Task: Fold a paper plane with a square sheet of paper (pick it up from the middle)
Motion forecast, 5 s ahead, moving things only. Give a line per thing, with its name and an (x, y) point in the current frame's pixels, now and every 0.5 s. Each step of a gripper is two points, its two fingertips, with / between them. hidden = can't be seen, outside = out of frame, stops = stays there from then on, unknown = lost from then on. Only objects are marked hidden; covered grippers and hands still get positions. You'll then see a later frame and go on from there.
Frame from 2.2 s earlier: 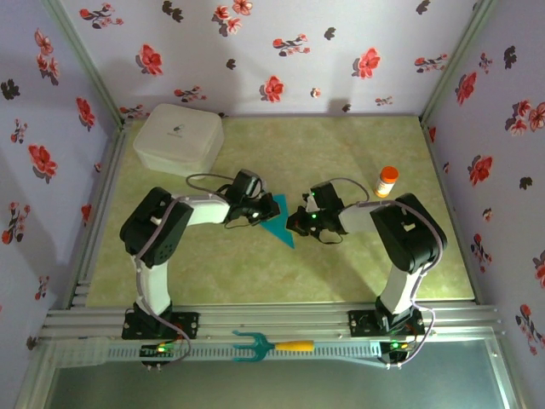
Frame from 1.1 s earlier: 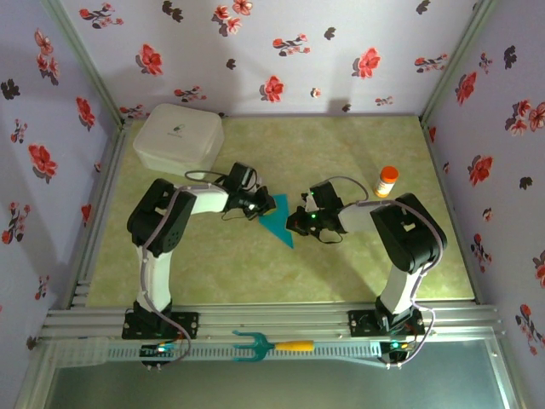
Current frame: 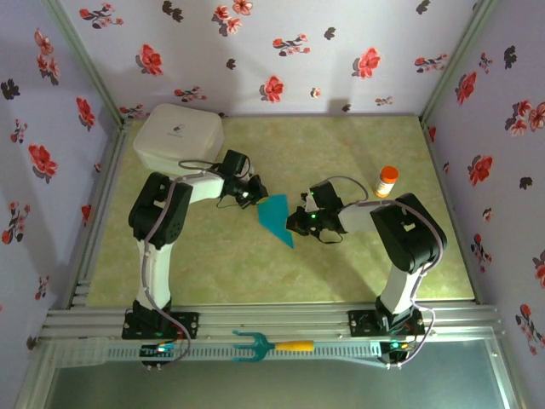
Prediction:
robot's left gripper: (266, 198)/(267, 197) (261, 193)/(261, 193) (258, 184)/(258, 184) (271, 203)/(271, 203) (268, 204)/(269, 204) (268, 204)/(269, 204) (268, 204)/(269, 204) (268, 204)/(269, 204) (263, 200)/(264, 200) (256, 193)/(256, 193) (277, 200)/(278, 200)
robot's right gripper: (287, 228)/(287, 229) (287, 228)/(287, 229) (287, 229)/(287, 229) (287, 229)/(287, 229) (282, 223)/(282, 223) (280, 232)/(280, 232) (294, 244)/(295, 244) (286, 227)/(286, 227) (288, 232)/(288, 232) stops

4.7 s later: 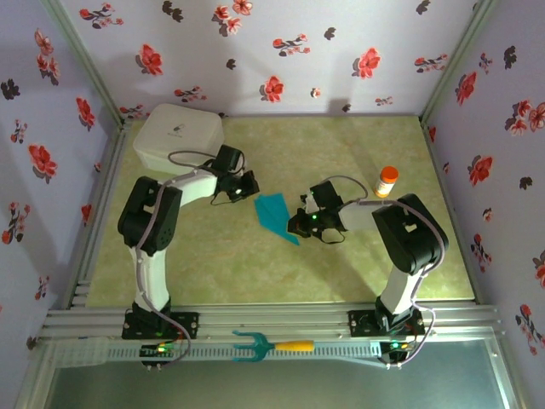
blue folded paper: (275, 216) (275, 216) (276, 216) (276, 216) (276, 216) (276, 216) (276, 216) (276, 216) (278, 216) (285, 211) (301, 200)
robot's left gripper: (258, 192)/(258, 191) (280, 213)/(281, 213) (279, 216)/(280, 215) (280, 215)/(280, 215) (280, 215)/(280, 215) (280, 215)/(280, 215) (280, 215)/(280, 215) (280, 215)/(280, 215) (279, 215)/(282, 214) (272, 197)/(278, 195) (251, 190)/(259, 188)
robot's right gripper: (288, 231)/(288, 232) (288, 231)/(288, 231) (294, 232)/(300, 235) (297, 239)/(304, 244) (297, 241)/(303, 245) (296, 241)/(302, 245) (293, 236)/(299, 241) (290, 231)/(296, 235) (293, 233)/(293, 233) (300, 230)/(300, 230) (312, 220)/(313, 220)

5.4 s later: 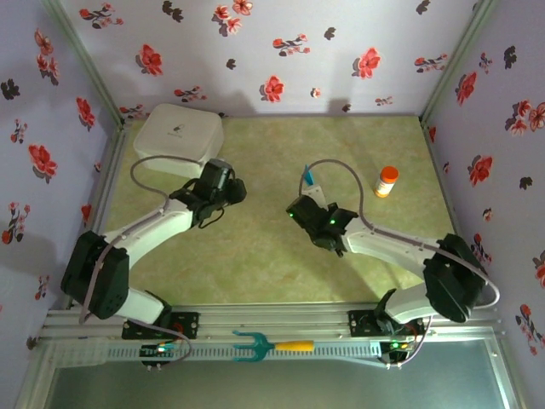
blue folded paper: (311, 190) (302, 202) (290, 212) (291, 217) (292, 217) (292, 217) (294, 217) (295, 217) (295, 218) (295, 221) (295, 223)
robot's left gripper: (231, 191)/(241, 188) (224, 191)/(233, 187) (223, 191)/(232, 187) (236, 196)/(242, 193) (248, 198)/(253, 196) (261, 197)/(262, 196) (289, 201)/(290, 200) (287, 210)/(288, 210) (288, 213)/(288, 213) stops
robot's right gripper: (324, 213)/(325, 212) (306, 225)/(306, 225) (289, 236)/(296, 231) (297, 217)/(303, 217) (292, 228)/(294, 229) (293, 230)/(294, 231) (291, 229)/(291, 230) (289, 227)/(291, 229) (308, 215)/(315, 220) (310, 219)/(317, 226) (309, 221)/(316, 227)

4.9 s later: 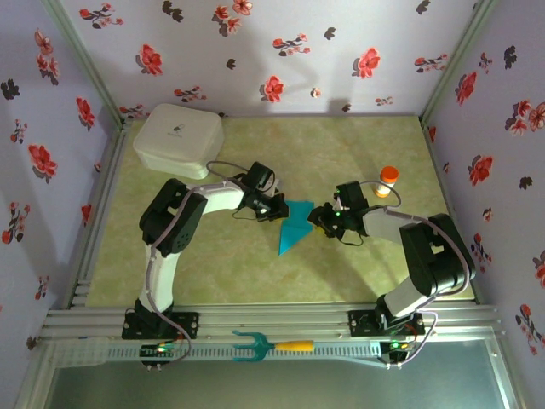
robot's left gripper: (288, 218)/(288, 217) (288, 217)/(288, 217) (288, 217)/(288, 217) (288, 217)/(288, 217) (288, 217)/(288, 217) (288, 217)/(288, 217) (288, 217)/(288, 217) (284, 208)/(290, 207) (295, 223)/(304, 226) (289, 232)/(298, 239) (288, 230)/(295, 236)
robot's right gripper: (310, 221)/(316, 227) (309, 222)/(315, 229) (308, 225)/(314, 231) (305, 224)/(311, 230) (304, 219)/(311, 225) (304, 211)/(308, 215) (304, 213)/(307, 215) (308, 212)/(308, 212) (313, 211)/(313, 211) stops

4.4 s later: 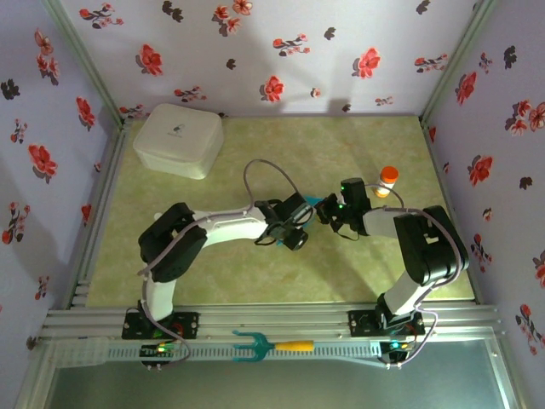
robot's left gripper: (291, 232)/(300, 240) (288, 230)/(295, 236) (287, 230)/(294, 236) (288, 231)/(292, 234) (289, 231)/(291, 233) (291, 232)/(292, 232) (292, 232)/(295, 234) (294, 233)/(294, 233) (288, 231)/(289, 231) (296, 237)/(296, 237) (296, 237)/(296, 237)
robot's right gripper: (313, 211)/(313, 211) (313, 211)/(313, 211) (312, 210)/(313, 210) (312, 210)/(313, 210) (314, 204)/(318, 211) (325, 205)/(331, 212) (324, 207)/(331, 215) (323, 209)/(329, 217) (321, 211)/(328, 219) (316, 212)/(320, 217) (305, 218)/(306, 219)

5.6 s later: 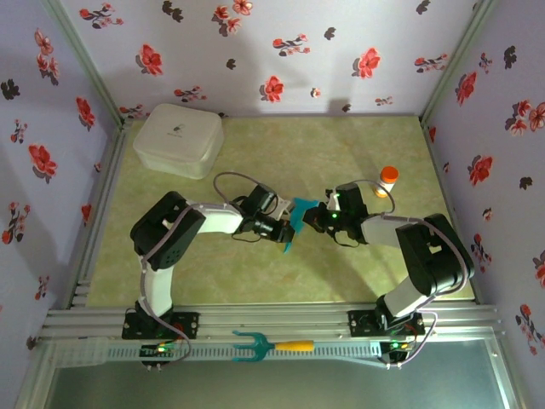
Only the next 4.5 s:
robot's left gripper: (294, 239)/(295, 239) (294, 238)/(295, 238) (294, 237)/(294, 237) (294, 237)/(294, 237) (293, 237)/(294, 237) (293, 236)/(293, 236) (293, 236)/(293, 236) (293, 236)/(293, 236) (292, 236)/(293, 236) (287, 230)/(292, 229)

